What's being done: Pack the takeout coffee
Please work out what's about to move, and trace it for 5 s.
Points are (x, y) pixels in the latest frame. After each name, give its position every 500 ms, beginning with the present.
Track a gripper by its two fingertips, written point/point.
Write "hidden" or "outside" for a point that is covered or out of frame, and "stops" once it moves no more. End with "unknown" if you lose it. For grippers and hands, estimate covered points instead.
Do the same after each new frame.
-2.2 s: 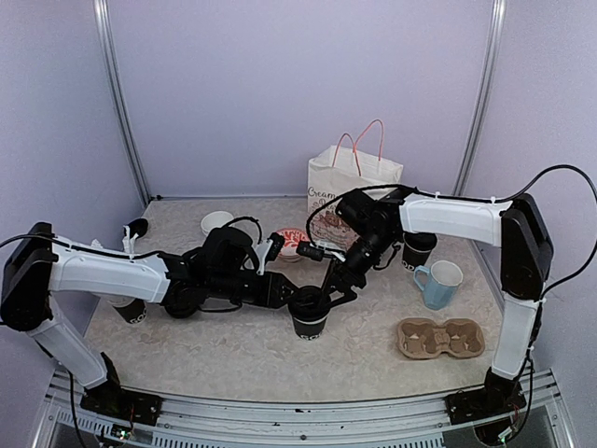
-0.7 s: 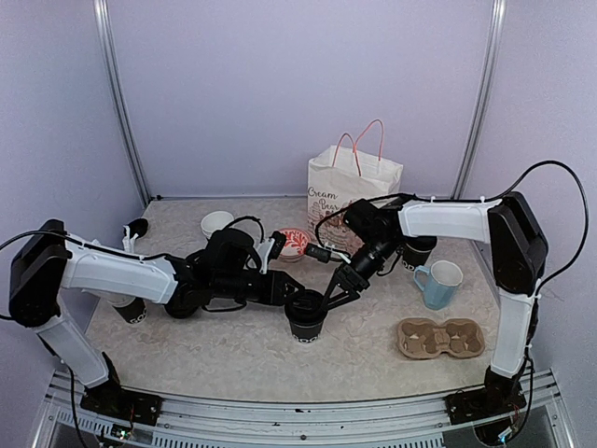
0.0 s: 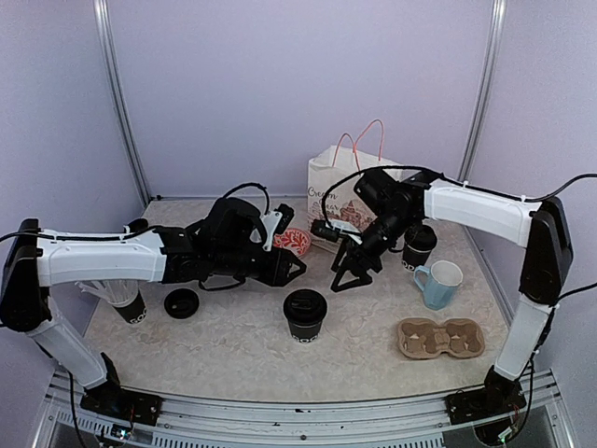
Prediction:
robot's left gripper: (291, 264)/(304, 268) (243, 171)/(275, 178) (229, 175)/(250, 176) stops
robot's right gripper: (334, 289)/(335, 270) (332, 259)/(332, 225) (306, 307)/(297, 269) (306, 314)/(297, 282) (303, 312)/(295, 278) (309, 319)/(299, 286) (307, 321)/(297, 289) (303, 321)/(293, 288) (306, 323)/(296, 287) (309, 325)/(298, 288) (311, 325)/(302, 293)

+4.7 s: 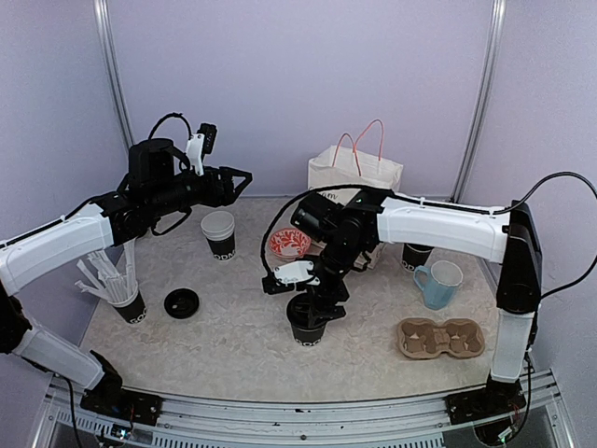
black lidded coffee cup: (308, 319) (300, 312) (290, 303) (290, 302) (290, 301) (290, 301) (291, 299) (296, 295) (302, 296) stops
robot's left gripper: (230, 175)/(250, 177) (230, 175)/(250, 177) (225, 172)/(245, 173) (220, 158)/(249, 163) (266, 277)/(290, 297) (276, 280)/(302, 301) (279, 277)/(301, 293) (277, 277)/(299, 293) (277, 270)/(308, 293) (292, 266)/(321, 287) (293, 275)/(317, 293)
robot's right gripper: (311, 327)/(300, 291) (295, 313)/(288, 283) (268, 298)/(263, 269) (303, 290)/(295, 251) (353, 278)/(352, 237) (351, 280)/(350, 239) stops

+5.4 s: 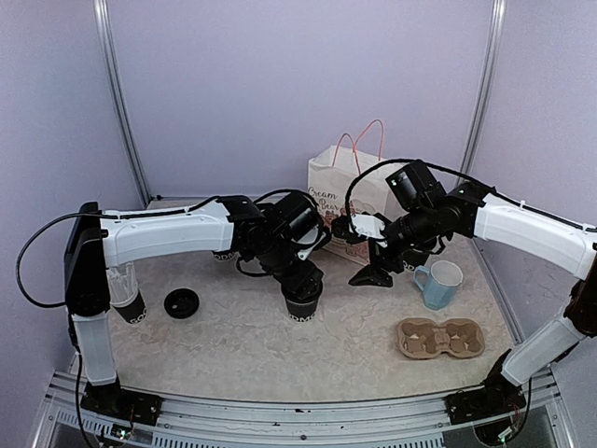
black lidded coffee cup: (301, 297) (255, 271) (241, 258) stops
white paper bag with orange handles: (353, 203) (353, 203) (353, 203) (353, 203) (353, 203) (353, 203) (352, 204) (354, 204) (347, 244) (337, 275) (338, 277)
robot's left gripper: (292, 274)/(314, 291) (229, 236)/(254, 245) (226, 239)/(256, 249) (253, 202)/(288, 221) (259, 212)/(292, 234) (261, 195)/(288, 213) (266, 204)/(291, 221) (258, 197)/(281, 212) (236, 134)/(261, 148) (287, 196)/(305, 217) (304, 215)/(314, 228)
robot's right gripper: (351, 282)/(350, 242) (351, 282)/(350, 242) (352, 281)/(350, 241) (386, 165)/(399, 133) (381, 146)/(398, 128) (373, 149)/(383, 140) (375, 157)/(376, 157) (373, 157)/(373, 157) (355, 185)/(355, 185) (341, 212)/(341, 212) (339, 217)/(339, 217)

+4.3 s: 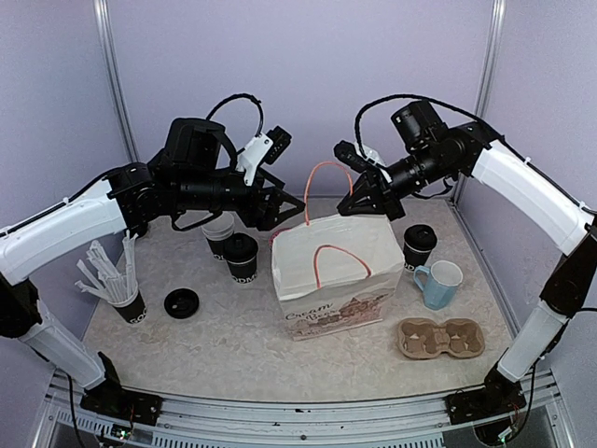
white paper bag with orange handles: (337, 274) (337, 277) (334, 276) (316, 265) (315, 268) (317, 276) (317, 279) (318, 281) (312, 289) (330, 297) (333, 300)
brown cardboard cup carrier: (440, 338) (440, 338) (440, 338) (440, 338) (440, 338) (440, 338) (441, 338) (440, 337) (417, 257) (388, 176) (343, 208)
robot's left gripper: (284, 187)/(303, 207) (300, 208)/(313, 223) (307, 229)/(307, 229) (288, 219)/(288, 219) (288, 221)/(288, 221) (289, 228)/(290, 228) (291, 231)/(291, 232) (291, 232)/(291, 233) (293, 239)/(294, 240) (304, 248)/(305, 249) (309, 251)/(310, 252)
robot's right gripper: (342, 210)/(342, 210) (339, 217)/(339, 217) (347, 222)/(346, 206) (419, 284)/(421, 272) (444, 334)/(442, 320) (447, 344)/(445, 329) (442, 345)/(440, 330) (441, 343)/(440, 335) (422, 270)/(420, 261) (402, 185)/(396, 170) (352, 221)/(344, 208)

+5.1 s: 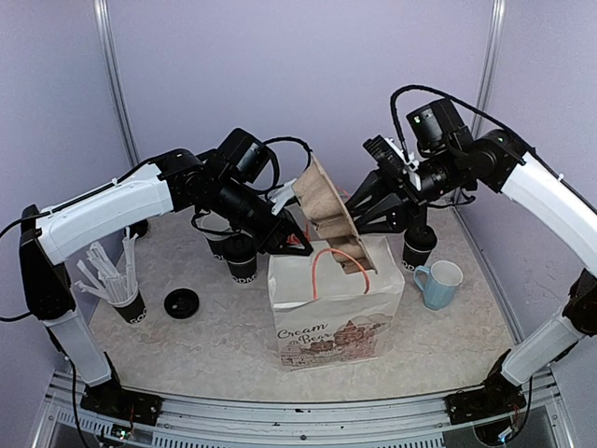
white paper bag with orange handles: (334, 301) (335, 304) (336, 302) (335, 302) (334, 303) (338, 301) (343, 298) (349, 295) (353, 298) stops
brown cardboard cup carrier: (333, 217) (331, 236) (328, 223) (327, 226) (328, 237) (332, 251) (335, 268) (339, 284) hidden hidden hidden
robot's left gripper: (310, 251)/(310, 252) (311, 251)/(312, 253) (312, 251)/(313, 253) (311, 251)/(313, 256) (281, 227)/(290, 240) (257, 194)/(271, 206) (254, 196)/(268, 207) (247, 208)/(260, 217) (247, 214)/(259, 223) stops
robot's right gripper: (349, 230)/(341, 217) (342, 255)/(336, 244) (342, 223)/(337, 212) (338, 242)/(335, 232) (338, 244)/(336, 235) (341, 269)/(340, 260) (347, 281)/(343, 272) (347, 290)/(343, 281) (351, 307)/(347, 299) (355, 321)/(349, 308) (355, 317)/(346, 295)

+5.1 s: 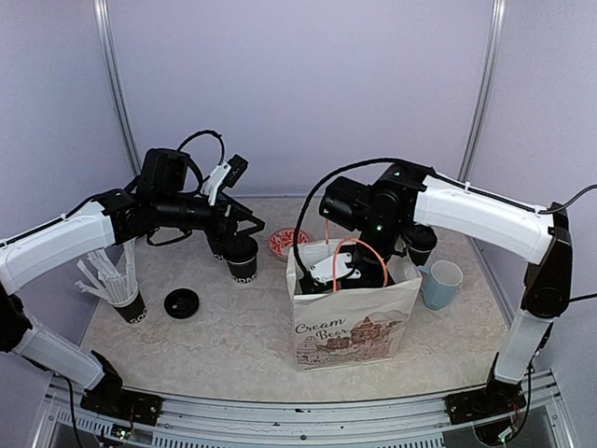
white paper bag with orange handles: (351, 302) (352, 302) (352, 302) (354, 321) (358, 375) (350, 322) (342, 304) stops
brown cardboard cup carrier: hidden hidden hidden (344, 331) (347, 370) hidden hidden hidden hidden hidden hidden
robot's left gripper: (252, 215)/(263, 226) (293, 196)/(304, 212) (358, 208)/(359, 209) (384, 265)/(384, 265) (394, 333)/(394, 334) (365, 241)/(365, 241) (337, 220)/(348, 234) (322, 215)/(336, 234) (320, 214)/(334, 233) (320, 218)/(334, 237) (316, 224)/(330, 243)
robot's right gripper: (356, 313)/(346, 291) (363, 280)/(352, 252) (408, 207)/(403, 172) (425, 209)/(433, 182) (420, 217)/(432, 191) (423, 212)/(434, 195) (424, 229)/(433, 212) (422, 238)/(428, 221) (420, 242)/(425, 224) (418, 243)/(423, 225) (416, 248)/(420, 230)

